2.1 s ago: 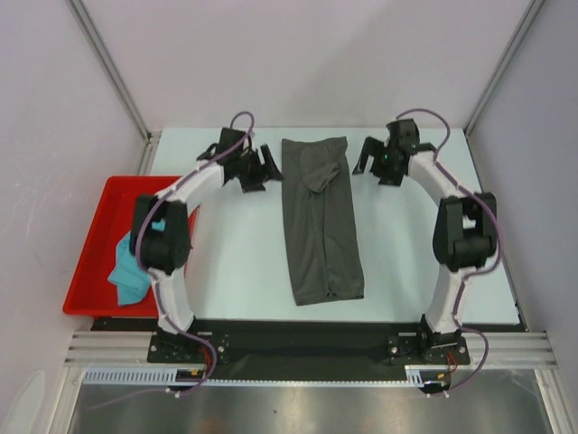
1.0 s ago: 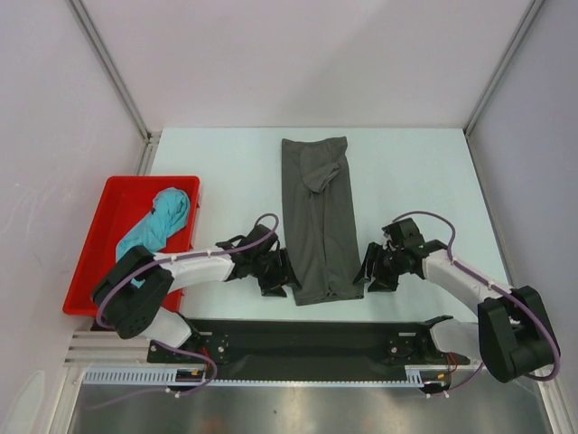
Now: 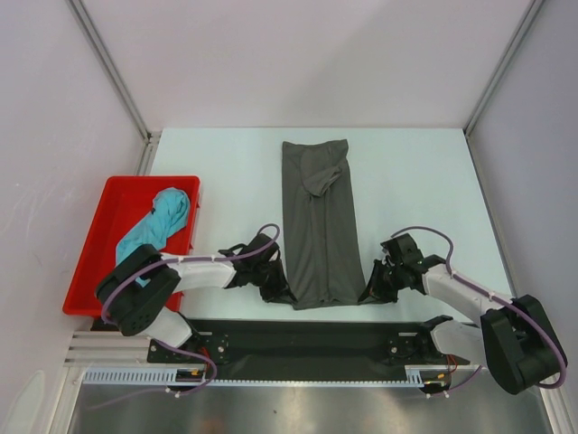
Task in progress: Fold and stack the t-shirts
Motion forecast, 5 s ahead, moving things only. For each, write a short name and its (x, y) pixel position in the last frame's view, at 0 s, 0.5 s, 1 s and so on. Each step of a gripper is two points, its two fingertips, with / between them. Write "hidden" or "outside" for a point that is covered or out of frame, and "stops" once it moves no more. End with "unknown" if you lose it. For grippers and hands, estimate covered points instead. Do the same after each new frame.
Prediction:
dark gray t-shirt: (321, 225) (320, 217) (319, 203) (318, 193) stops
robot's left gripper: (296, 301)/(296, 301) (295, 277)/(295, 277) (293, 222)/(293, 222) (289, 205)/(290, 205) (288, 200)/(292, 198) (274, 189)/(288, 183) (304, 218)/(312, 216) (308, 211)/(316, 208) (298, 184)/(308, 180) (290, 179)/(300, 173) (291, 222)/(300, 218)
robot's right gripper: (360, 301)/(360, 301) (354, 278)/(354, 278) (346, 219)/(346, 219) (346, 204)/(346, 204) (345, 201)/(345, 201) (354, 181)/(366, 187) (324, 210)/(332, 212) (325, 208)/(332, 209) (319, 188)/(327, 189) (335, 174)/(344, 176) (345, 207)/(345, 207)

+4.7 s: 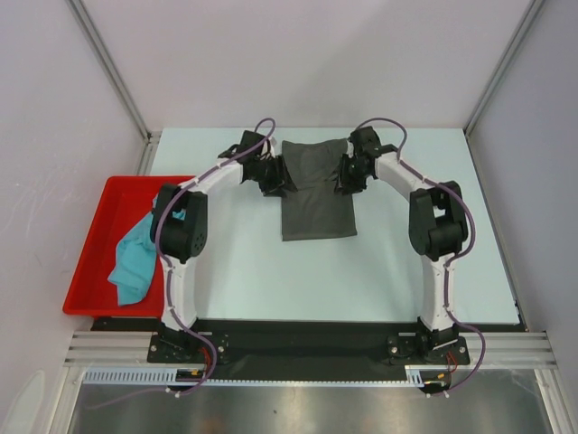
robot's left gripper: (287, 195)/(297, 191) (290, 233)/(299, 230) (286, 229)/(297, 226) (284, 246)/(292, 244) (289, 235)/(297, 232) (290, 239)/(298, 237) (275, 235)/(293, 231) (274, 248)/(283, 241) (279, 244)/(286, 237) (283, 241)/(285, 240) (284, 240)/(284, 240)
robot's right gripper: (337, 192)/(342, 193) (355, 217)/(355, 217) (334, 215)/(335, 215) (359, 237)/(359, 237) (338, 228)/(338, 228) (357, 239)/(357, 239) (353, 233)/(363, 240) (349, 233)/(358, 240) stops

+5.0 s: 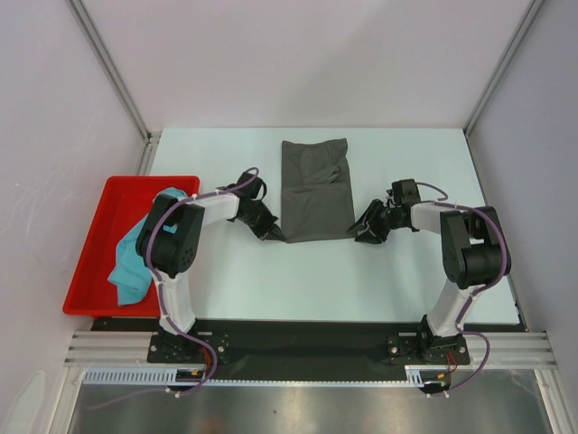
dark gray t-shirt: (317, 191) (317, 191) (320, 209) (319, 245) (320, 235) (321, 219) (321, 212) (321, 208) stops
robot's left gripper: (284, 240)/(284, 240) (284, 239)/(284, 239) (276, 252)/(276, 252) (271, 294)/(271, 294) (279, 258)/(279, 258) (285, 202)/(285, 202) (290, 182)/(290, 182) (289, 177)/(289, 177) (289, 179)/(289, 179) (275, 172)/(292, 164) (293, 185)/(298, 184)
robot's right gripper: (349, 232)/(356, 239) (353, 235)/(353, 235) (350, 260)/(350, 260) (357, 301)/(357, 301) (358, 278)/(358, 278) (357, 212)/(357, 212) (355, 193)/(355, 193) (355, 188)/(355, 188) (354, 183)/(354, 183) (359, 175)/(365, 180) (342, 198)/(346, 200)

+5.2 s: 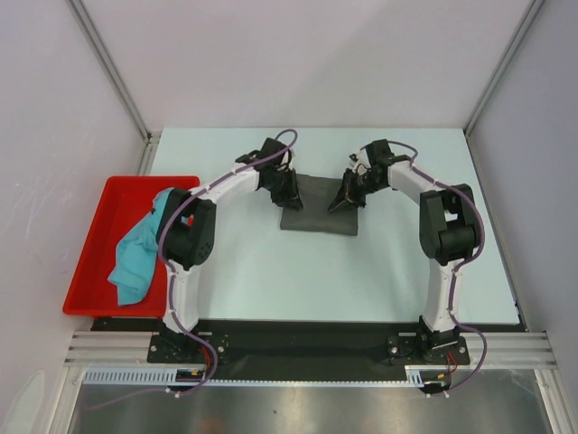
robot's left gripper: (299, 207)/(301, 207) (291, 228)/(292, 228) (298, 200)/(302, 199) (299, 194)/(301, 192) (298, 186)/(300, 184) (292, 178)/(299, 174) (290, 208)/(294, 207) (291, 222)/(294, 221) (291, 223)/(294, 222) (289, 227)/(292, 225) (281, 222)/(291, 219)
robot's right gripper: (329, 211)/(329, 211) (341, 232)/(341, 232) (341, 213)/(341, 213) (322, 195)/(322, 195) (344, 184)/(344, 184) (359, 178)/(359, 178) (316, 200)/(316, 200) (313, 229)/(313, 229) (326, 228)/(326, 228) (358, 215)/(359, 217) (357, 190)/(368, 198)

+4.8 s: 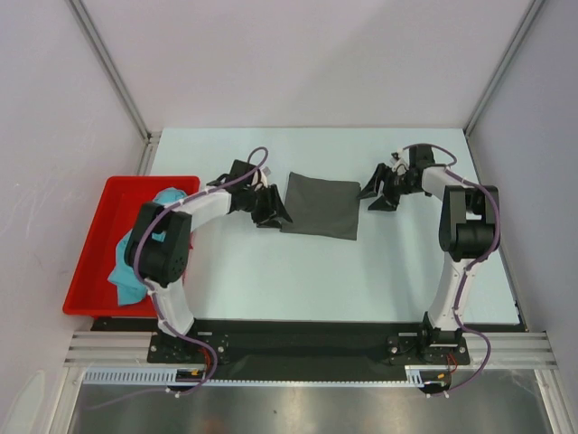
dark gray t-shirt: (322, 206) (322, 206) (322, 206) (323, 207) (358, 221) (405, 246) (437, 265) (455, 277) (465, 285) (468, 290) (470, 292)
robot's left gripper: (282, 226)/(292, 222) (271, 240)/(282, 237) (268, 244)/(279, 241) (268, 245)/(279, 242) (263, 248)/(275, 245) (263, 261)/(275, 260) (266, 264)/(277, 264) stops
robot's right gripper: (357, 198)/(368, 208) (349, 189)/(359, 194) (352, 194)/(354, 195) (356, 198)/(356, 198) (399, 229)/(399, 229) (445, 257)/(445, 257) (478, 288)/(478, 288) (498, 301)/(498, 301) (507, 313)/(507, 313) (506, 306)/(508, 328) (475, 263)/(486, 283)

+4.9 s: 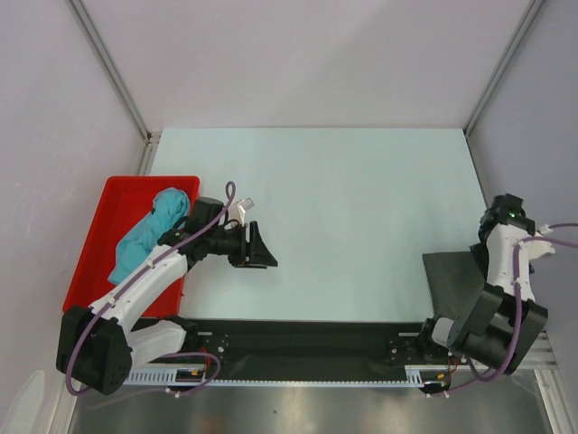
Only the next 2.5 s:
robot's left gripper: (266, 265)/(276, 263) (264, 264)/(275, 262) (261, 266)/(272, 263) (261, 266)/(272, 263) (260, 268)/(271, 265) (256, 279)/(269, 274)
robot's right gripper: (483, 267)/(492, 287) (454, 266)/(458, 271) (452, 265)/(457, 270) (452, 263)/(461, 271) (424, 219)/(447, 239) (351, 274)/(378, 287)

